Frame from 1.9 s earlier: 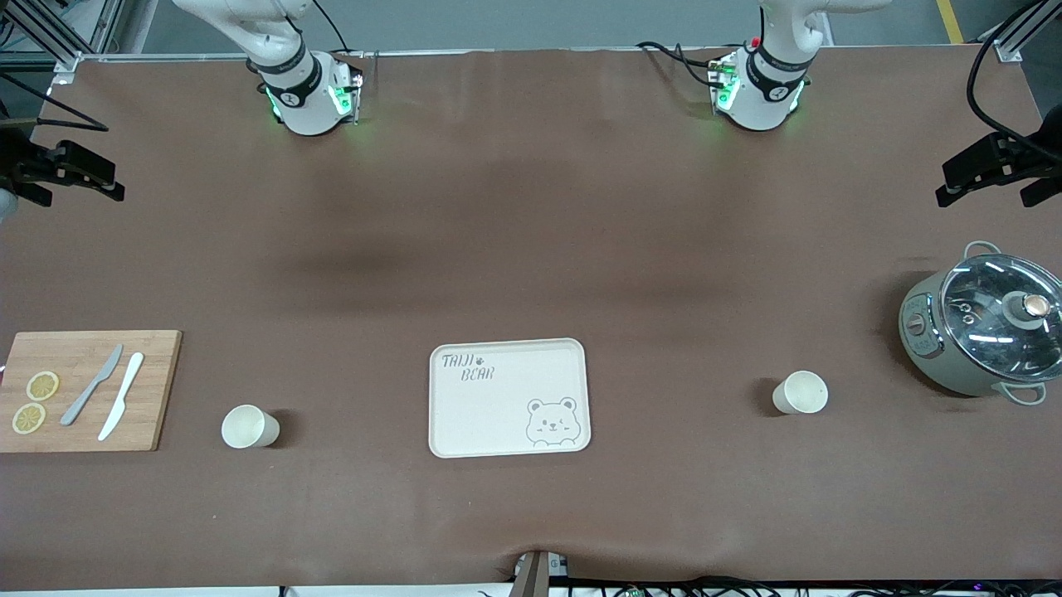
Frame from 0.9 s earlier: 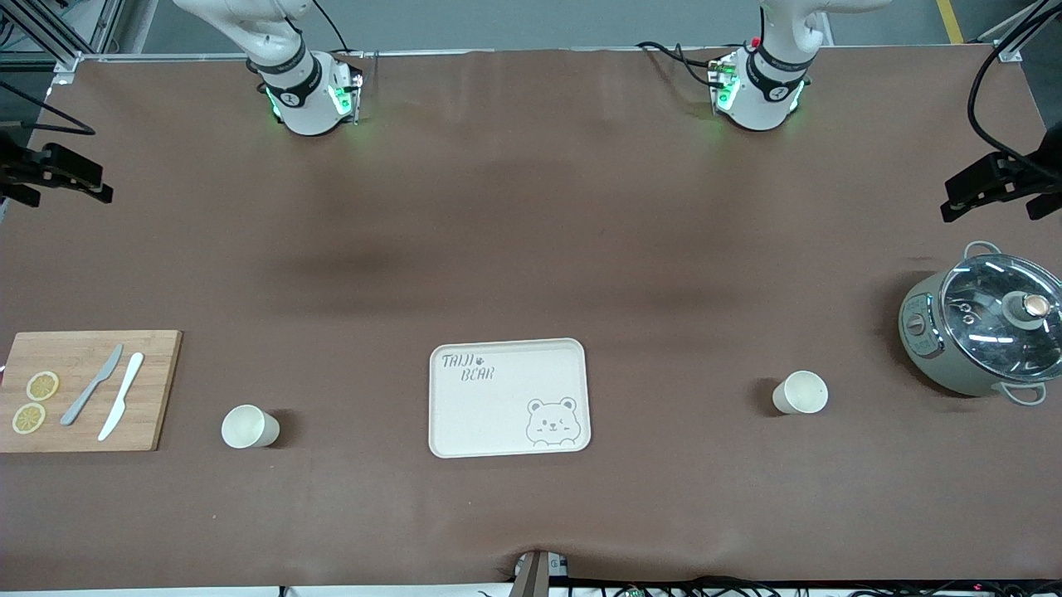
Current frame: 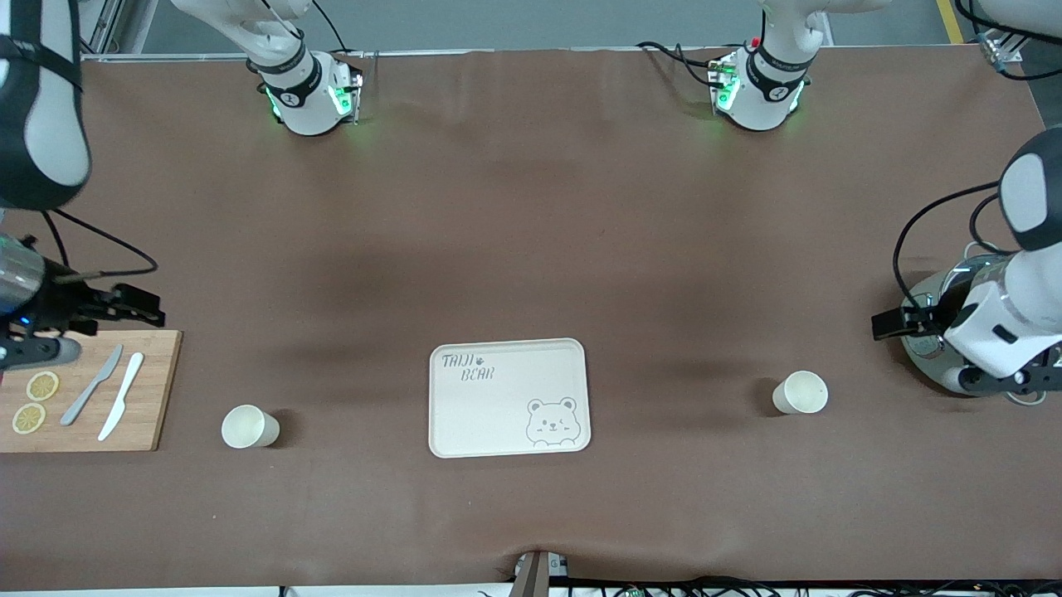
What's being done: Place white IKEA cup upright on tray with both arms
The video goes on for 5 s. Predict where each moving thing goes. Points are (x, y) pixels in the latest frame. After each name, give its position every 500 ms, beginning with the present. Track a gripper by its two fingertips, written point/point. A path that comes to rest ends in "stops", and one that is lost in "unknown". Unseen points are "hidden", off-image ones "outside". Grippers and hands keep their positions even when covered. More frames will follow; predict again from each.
white cup: (251, 426) (251, 426) (251, 426) (251, 426) (251, 426) (251, 426) (251, 426) (251, 427) (252, 429) (255, 427) (282, 421)
white cup: (800, 393) (800, 393) (800, 393) (800, 393) (800, 393) (802, 396) (795, 399) (742, 386) (645, 350) (600, 346) (578, 359)
robot's left gripper: (878, 333)/(942, 332) (851, 379)/(909, 377) (823, 403)/(875, 402) (800, 399)/(848, 398) (797, 396)/(835, 395) (814, 398)/(818, 398) (817, 406)/(819, 406) (762, 394)/(764, 394) (662, 351)/(665, 351) (616, 346)/(618, 346) (586, 360)/(588, 359)
robot's right gripper: (99, 328)/(161, 320) (140, 389)/(195, 383) (159, 411)/(208, 407) (171, 419)/(220, 416) (182, 427)/(229, 425) (200, 434)/(247, 430) (218, 434)/(263, 430) (223, 436)/(255, 433) (239, 435)/(241, 435) (244, 431)/(246, 431) (264, 420)/(266, 420)

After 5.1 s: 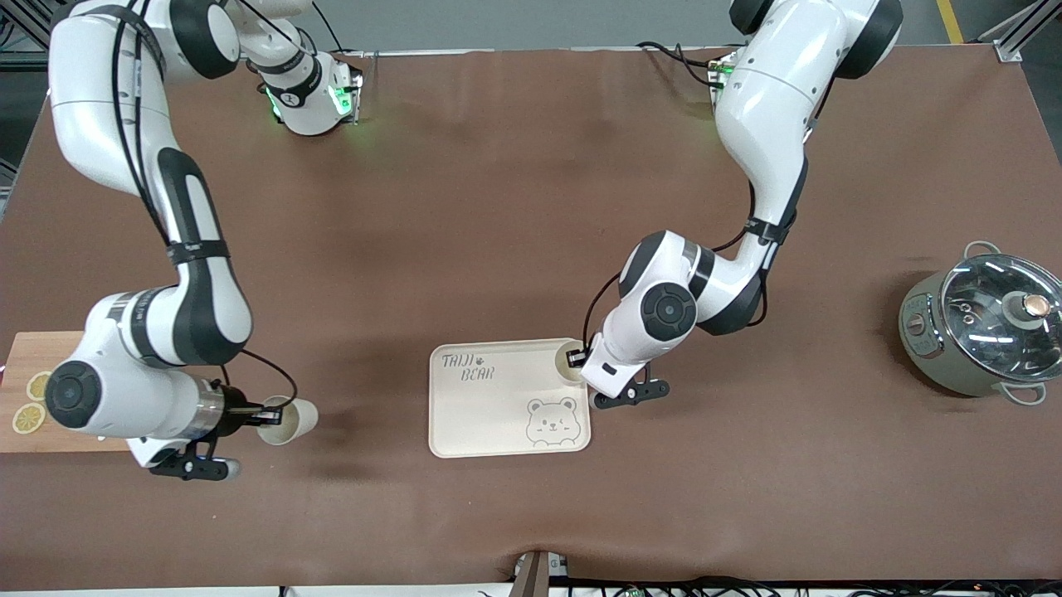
white cup: (289, 420) (362, 408) (443, 386) (461, 388) (450, 393) stops
robot's left gripper: (587, 362)/(589, 362) (585, 364)/(587, 364) (577, 361)/(579, 361) (570, 369)/(600, 365) (595, 377)/(641, 367) (657, 379)/(709, 369) (763, 365)/(820, 358) (849, 339)/(910, 337) (914, 283)/(985, 282) (934, 227)/(1009, 226) (930, 223)/(1004, 222)
robot's right gripper: (277, 417)/(279, 417) (351, 401)/(353, 402) (436, 382)/(438, 383) (451, 385)/(453, 386) (436, 391)/(438, 391) (440, 392)/(442, 393) (443, 391)/(445, 392) (431, 387)/(453, 397) (403, 378)/(446, 398) (363, 323)/(416, 343) (163, 207)/(232, 219)

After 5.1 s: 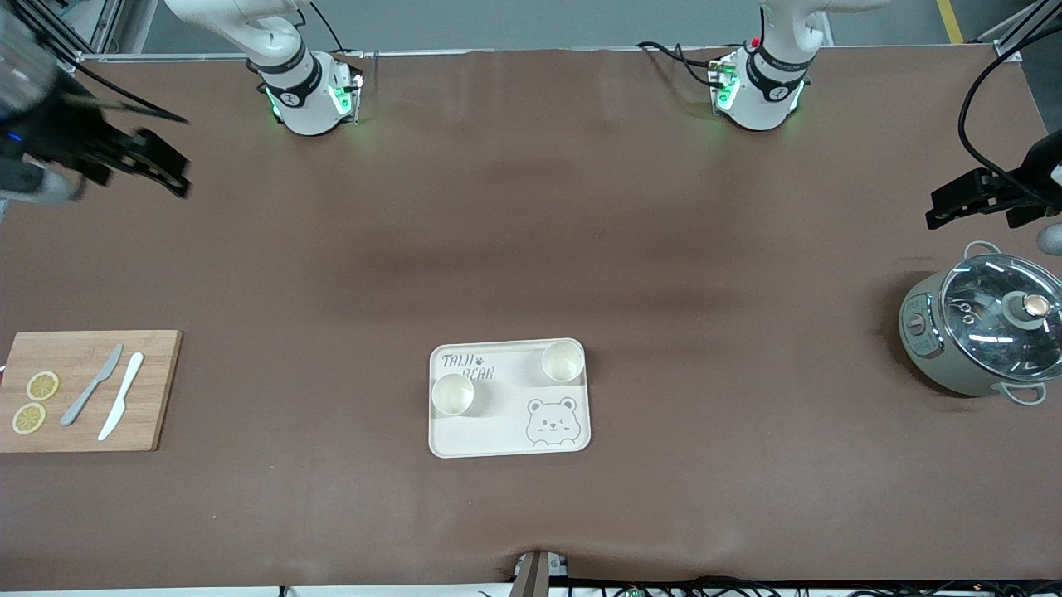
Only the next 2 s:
robot's right gripper: (113, 180)/(185, 191) (14, 162)/(85, 169) (4, 176)/(75, 180) (7, 176)/(78, 180) (12, 182)/(82, 185)

